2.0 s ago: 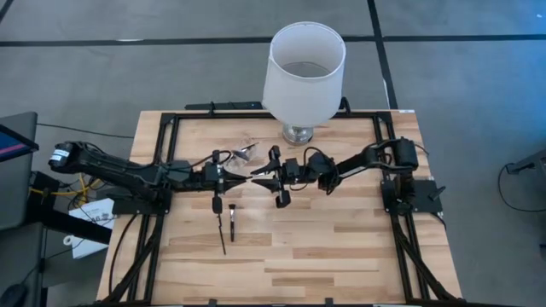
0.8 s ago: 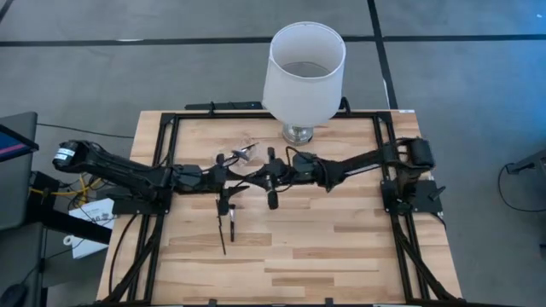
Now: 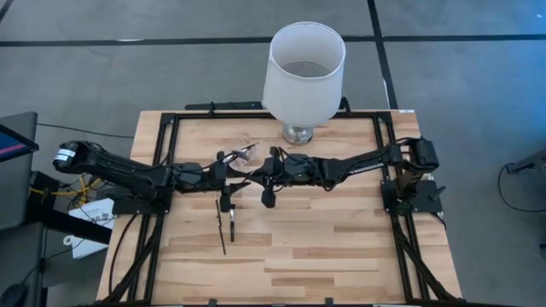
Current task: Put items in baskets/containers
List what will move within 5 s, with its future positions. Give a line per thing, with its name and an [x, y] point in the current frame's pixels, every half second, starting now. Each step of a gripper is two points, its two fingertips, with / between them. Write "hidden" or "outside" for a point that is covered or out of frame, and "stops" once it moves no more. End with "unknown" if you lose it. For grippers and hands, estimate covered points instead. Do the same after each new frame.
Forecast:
thin makeup brush: [240, 180] [239, 179] [233, 172] [222, 160] [215, 158] stops
robot's left gripper: [250, 175]/[251, 182] [250, 175]/[251, 179] [250, 175]/[250, 176] [226, 155]/[226, 156] [216, 150]/[217, 151] [219, 153]/[220, 153] [219, 151]/[222, 154] [225, 164]/[227, 168] [237, 175]/[238, 183] [250, 189]/[253, 197] [227, 216]/[231, 222]
robot's right gripper: [246, 177]/[246, 176] [246, 177]/[246, 176] [245, 177]/[245, 174] [268, 168]/[269, 165] [263, 185]/[263, 181] [257, 185]/[258, 182] [257, 186]/[258, 182] [251, 189]/[252, 184] [248, 186]/[250, 178] [278, 196]/[279, 188] [285, 197]/[287, 190]

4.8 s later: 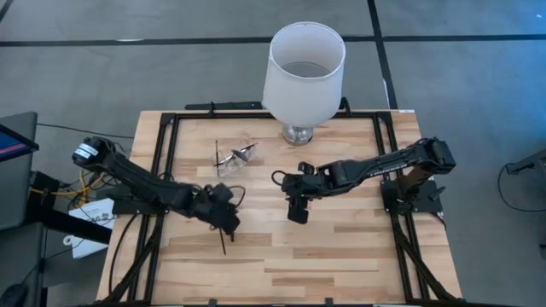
slim black makeup brush: [222, 235] [222, 235] [225, 235] [233, 232] [227, 233] [220, 232] [218, 227] stops
fine-tipped makeup brush: hidden hidden [219, 209] [226, 208] [225, 208] [228, 209] stops
robot's left gripper: [233, 205]/[237, 211] [218, 222]/[223, 227] [215, 222]/[221, 227] [218, 219]/[222, 222] [225, 218]/[230, 222] [225, 218]/[227, 220] [225, 221]/[227, 224] [219, 219]/[223, 224] [224, 216]/[227, 221] [225, 216]/[225, 218] [229, 218]/[229, 219]
robot's right gripper: [286, 199]/[288, 192] [284, 194]/[286, 187] [283, 193]/[285, 187] [283, 192]/[285, 185] [282, 191]/[284, 184] [282, 191]/[284, 184] [282, 191]/[284, 184] [280, 190]/[282, 184] [271, 185]/[273, 179] [268, 194]/[270, 187] [250, 195]/[252, 188]

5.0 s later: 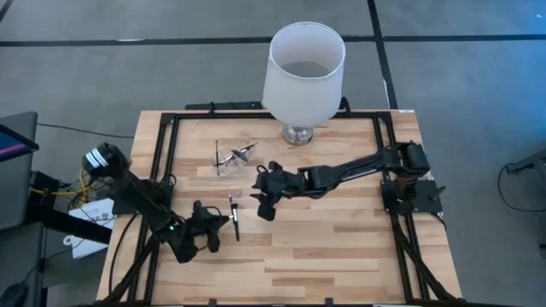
slim black makeup brush: [218, 223] [218, 202] [221, 198] [223, 194] [227, 188] [228, 187] [227, 188] [232, 171] [238, 154] [241, 145] [234, 157]
robot's left gripper: [229, 218]/[229, 219] [227, 196]/[227, 196] [230, 190]/[230, 190] [231, 188]/[231, 189] [235, 184]/[235, 184] [236, 181]/[236, 182] [235, 184]/[235, 184] [230, 176]/[233, 181] [220, 166]/[227, 173] [207, 155]/[215, 161] [200, 146]/[206, 150]
robot's right gripper: [250, 195]/[252, 188] [271, 193]/[271, 188] [249, 194]/[250, 188] [234, 191]/[234, 184] [234, 186]/[235, 180] [235, 184]/[235, 182] [235, 184]/[235, 183] [237, 179]/[237, 179] [245, 153]/[245, 153] [248, 144]/[248, 144] [244, 158]/[244, 158]

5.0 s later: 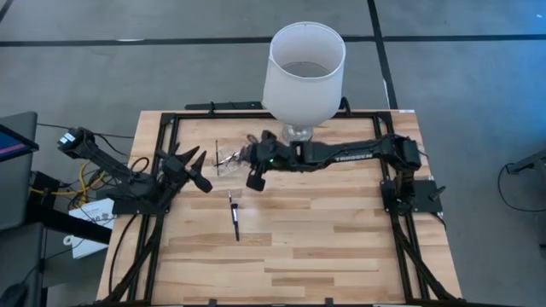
slim black makeup brush: [234, 157] [227, 156] [219, 154] stops
robot's left gripper: [200, 146]/[206, 150] [202, 147]/[207, 150] [202, 147]/[207, 151] [204, 151]/[210, 155] [231, 185]/[235, 190] [235, 213]/[238, 216] [235, 207]/[238, 210] [234, 209]/[237, 211] [230, 206]/[233, 208] [232, 202]/[235, 203] [231, 195]/[234, 198]
robot's right gripper: [244, 158]/[244, 158] [240, 157]/[240, 157] [235, 153]/[236, 151] [236, 156]/[237, 150] [259, 187]/[262, 181] [268, 215]/[270, 209] stops

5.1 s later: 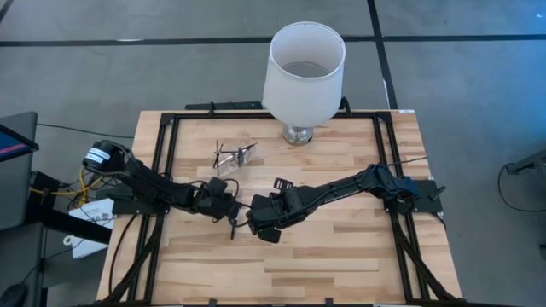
fine-tipped makeup brush: [232, 207] [229, 205] [226, 202] [225, 200] [224, 199] [223, 193] [223, 183] stops
robot's left gripper: [231, 195]/[234, 197] [229, 199]/[230, 200] [224, 198]/[227, 202] [220, 196]/[222, 199] [223, 200]/[223, 200] [225, 192]/[225, 192] [224, 183]/[224, 183] stops
robot's right gripper: [269, 211]/[270, 205] [268, 211]/[270, 205] [268, 211]/[269, 205] [267, 211]/[269, 205] [266, 195]/[267, 190] [288, 186]/[290, 182] [282, 191]/[282, 187] [243, 196]/[241, 188] [235, 188]/[232, 179] [227, 188]/[226, 184] [227, 187]/[226, 183]

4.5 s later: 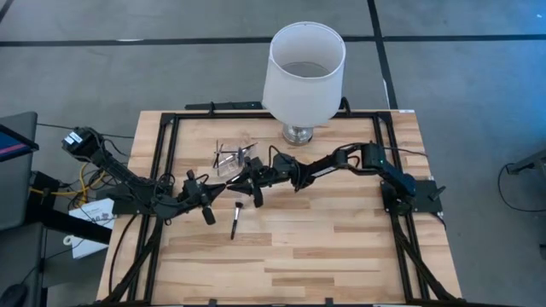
fine-tipped makeup brush: [225, 184] [223, 185] [222, 185] [230, 173] [243, 155] [246, 152] [244, 153] [241, 156] [236, 157] stops
robot's left gripper: [226, 185]/[226, 186] [226, 185]/[226, 186] [225, 184]/[226, 187] [218, 173]/[223, 180] [219, 173]/[223, 179] [221, 177]/[224, 181] [221, 177]/[224, 181] [227, 187]/[229, 192] [233, 208]/[235, 212] [243, 205]/[246, 208] [238, 208]/[241, 212]
robot's right gripper: [227, 188]/[226, 184] [227, 187]/[226, 183] [226, 184]/[226, 184] [235, 171]/[235, 170] [247, 152]/[247, 152] [251, 146]/[251, 146] [251, 148]/[253, 145] [247, 149]/[249, 143] [252, 181]/[254, 171] [256, 202]/[256, 192] [271, 194]/[272, 184]

